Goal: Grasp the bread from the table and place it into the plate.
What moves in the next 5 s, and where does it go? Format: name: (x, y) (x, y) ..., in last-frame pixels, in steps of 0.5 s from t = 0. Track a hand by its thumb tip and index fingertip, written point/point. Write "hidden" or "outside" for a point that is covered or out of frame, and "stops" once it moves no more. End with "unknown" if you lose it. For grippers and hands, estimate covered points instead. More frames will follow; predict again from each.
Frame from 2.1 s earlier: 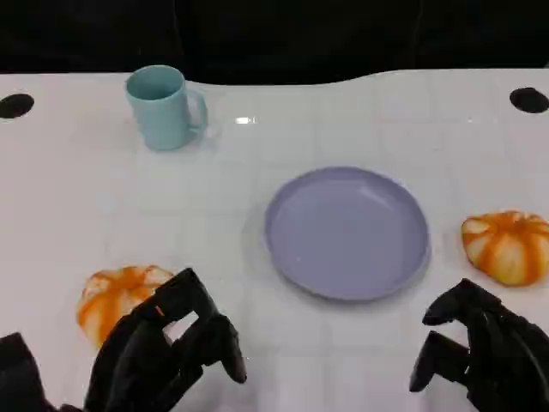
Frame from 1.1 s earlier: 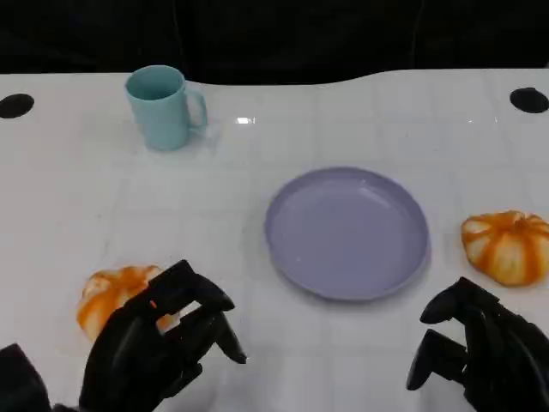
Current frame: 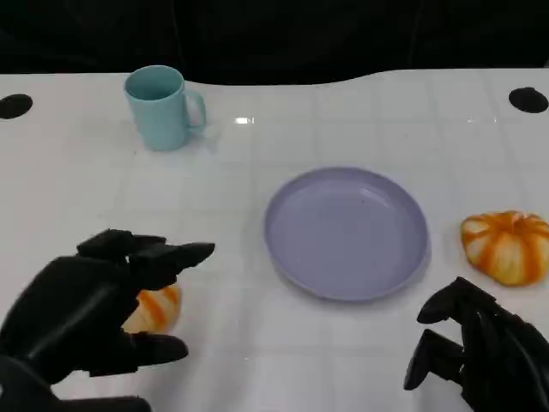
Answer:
orange-striped bread roll: (129, 307) (129, 307) (129, 307) (130, 306) (134, 303) (136, 280) (164, 245) (199, 217) (233, 198) (276, 191) (312, 197)
left robot hand: (187, 350)/(214, 247) (154, 354)/(186, 248) (130, 352)/(163, 264) (125, 342)/(157, 264) (125, 330)/(166, 269) (131, 312)/(161, 261) (162, 281)/(184, 236) (195, 252)/(217, 208) (231, 233)/(252, 189) (274, 226)/(295, 183) (307, 233)/(332, 191)

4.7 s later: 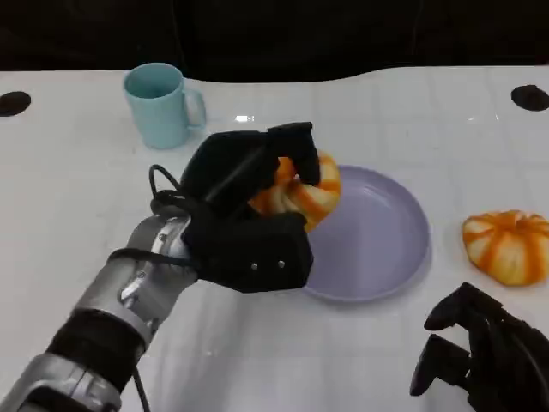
orange-striped bread roll: (294, 191) (324, 201) (332, 204) (333, 223) (334, 243) stops
left robot hand: (291, 226)/(313, 183) (318, 238)/(344, 197) (327, 240)/(353, 198) (335, 248)/(374, 184) (335, 239)/(372, 154) (335, 239)/(363, 156) (334, 238)/(354, 159) (321, 254)/(330, 182) (288, 294)/(285, 237) (268, 330)/(258, 281) (257, 365)/(242, 316)
right robot hand: (414, 394)/(426, 327) (412, 397)/(424, 330) (407, 399)/(419, 331) stops

